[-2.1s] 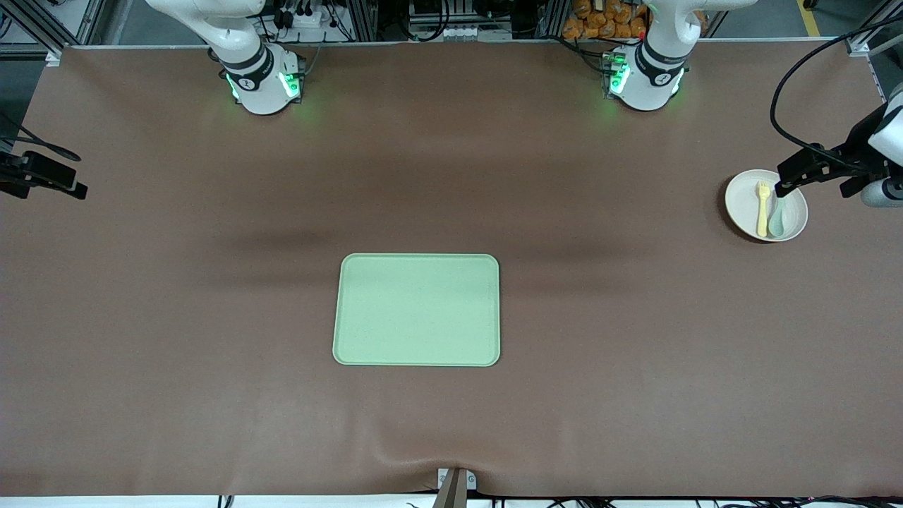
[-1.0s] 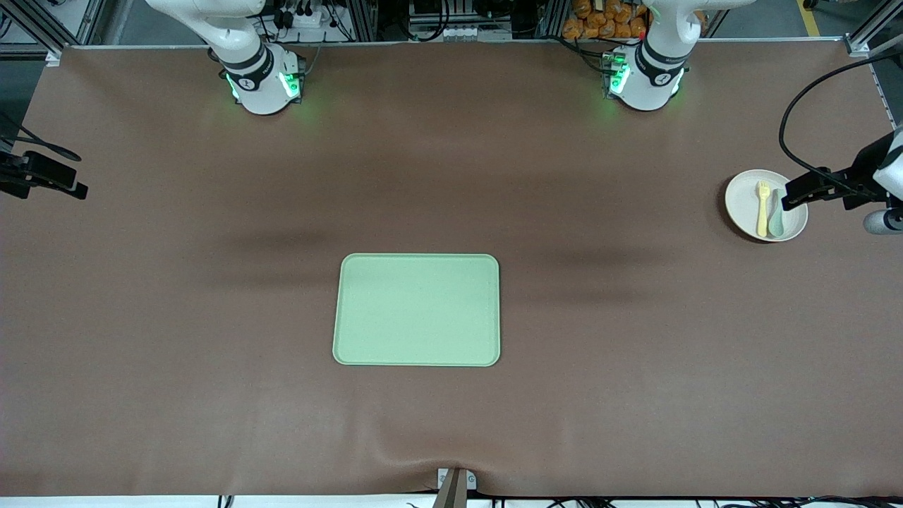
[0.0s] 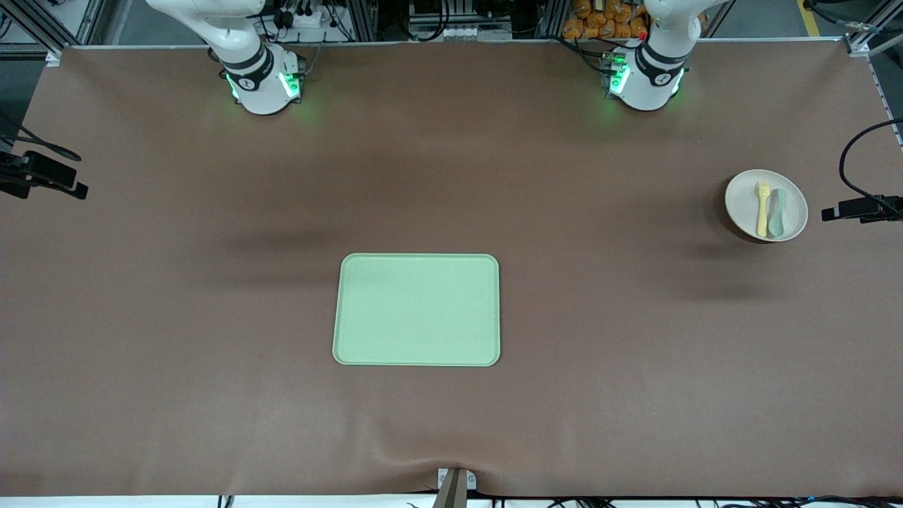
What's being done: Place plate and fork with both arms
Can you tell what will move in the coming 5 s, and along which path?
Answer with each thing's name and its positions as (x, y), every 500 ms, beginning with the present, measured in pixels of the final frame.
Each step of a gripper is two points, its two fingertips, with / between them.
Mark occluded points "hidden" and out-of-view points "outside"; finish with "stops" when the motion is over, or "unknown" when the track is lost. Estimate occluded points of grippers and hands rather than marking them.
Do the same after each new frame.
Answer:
round beige plate: (766, 206) (766, 206) (766, 206) (766, 206) (766, 206) (766, 206) (766, 211) (766, 223) (751, 240) (707, 267) (647, 287)
yellow fork: (763, 209) (763, 209) (763, 209) (763, 209) (763, 209) (763, 209) (763, 213) (762, 225) (747, 242) (705, 270) (645, 290)
grey-green spoon: (777, 213) (777, 213) (777, 213) (777, 213) (777, 213) (777, 213) (778, 217) (779, 229) (765, 245) (724, 273) (665, 293)
robot's left gripper: (825, 217)/(859, 218) (819, 217)/(848, 216) (824, 208)/(853, 208) (807, 209)/(831, 210) (800, 211)/(815, 212) (795, 212)/(804, 213) (797, 214)/(801, 214) (801, 223)/(802, 223) (797, 242)/(798, 242) (758, 274)/(759, 275) (690, 290)/(691, 290)

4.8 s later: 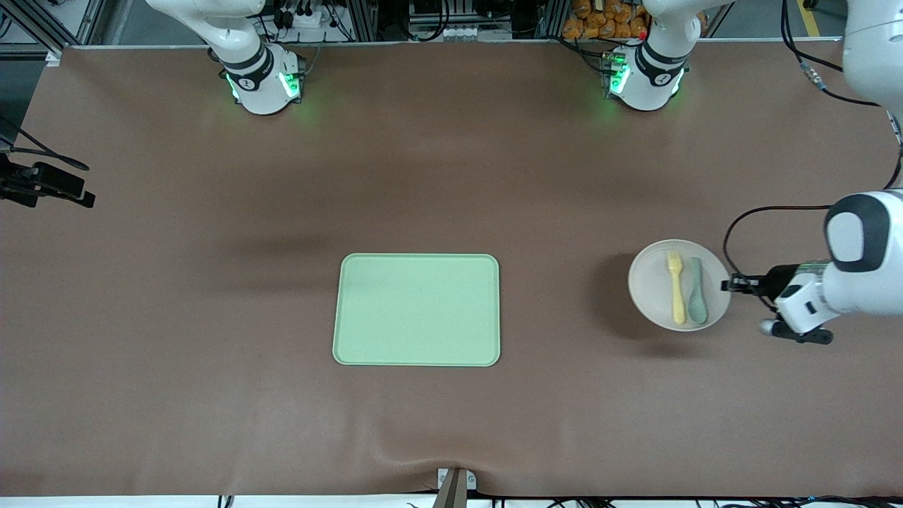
round beige plate: (679, 285) (589, 291) (516, 301) (471, 308) (442, 308) (428, 308) stops
yellow fork: (677, 288) (587, 293) (513, 304) (468, 311) (439, 311) (426, 310) stops
grey-green spoon: (697, 291) (607, 296) (533, 306) (487, 313) (458, 312) (444, 311) stops
robot's left gripper: (721, 287)/(723, 287) (633, 290)/(634, 291) (555, 300)/(556, 300) (507, 305)/(509, 305) (481, 306)/(482, 306) (465, 302)/(466, 303) (454, 305)/(478, 307) (475, 320)/(513, 321) (560, 331)/(604, 330) (648, 330)/(698, 329) (718, 298)/(771, 300)
robot's right gripper: (38, 202)/(91, 202) (38, 202)/(91, 202) (38, 202)/(91, 202) (39, 202)/(92, 202) (39, 202)/(92, 202) (48, 205)/(101, 204) (139, 241)/(191, 231) (231, 264)/(276, 250) (314, 293)/(353, 277) (373, 304)/(409, 289) (391, 302)/(425, 287)

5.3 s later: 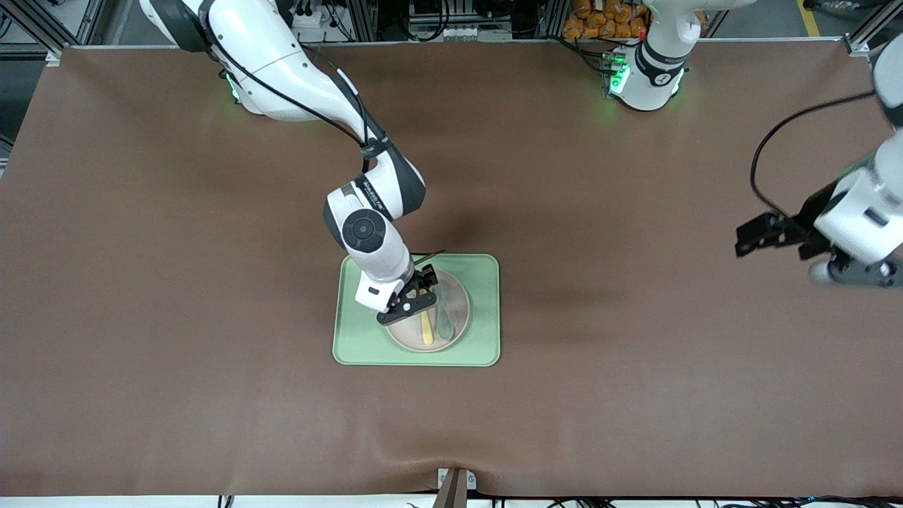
yellow fork: (423, 312) (423, 312) (423, 312) (425, 312) (419, 314) (365, 322) (355, 320) stops
robot's left gripper: (740, 250)/(799, 252) (752, 170)/(815, 172) (754, 184)/(816, 185) (768, 193)/(829, 192) (771, 198)/(831, 196) (770, 198)/(830, 196) (769, 198)/(829, 196) (766, 200)/(825, 198) (764, 200)/(823, 198) (761, 199)/(820, 198) (752, 200)/(810, 199)
robot's right gripper: (397, 302)/(426, 290) (400, 301)/(427, 290) (407, 298)/(431, 289) (412, 298)/(423, 294) (408, 300)/(419, 296) (357, 308)/(368, 306) (350, 302)/(361, 303) (351, 298)/(370, 300) (295, 303)/(334, 309) (146, 286)/(191, 284) (64, 214)/(115, 211)

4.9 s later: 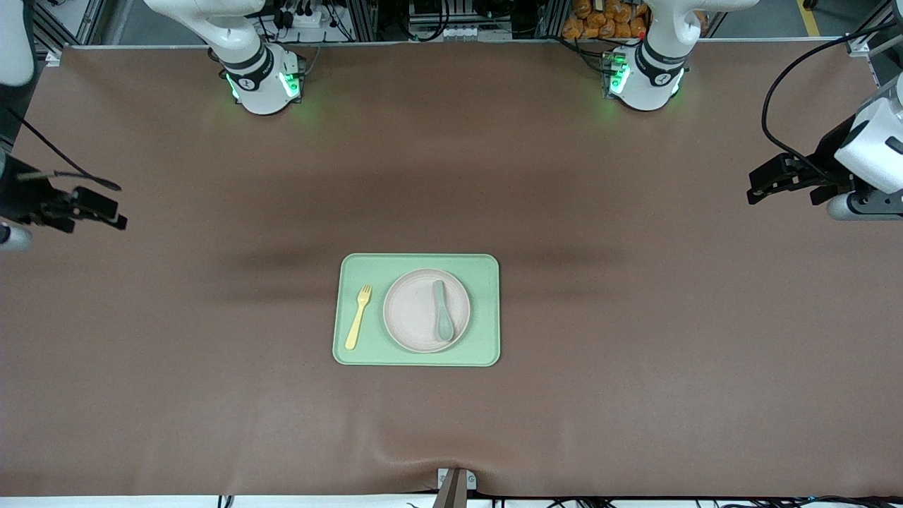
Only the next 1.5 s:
robot's right gripper: (74, 227)/(123, 224) (33, 178)/(91, 177) (26, 173)/(86, 173) (22, 177)/(82, 178)

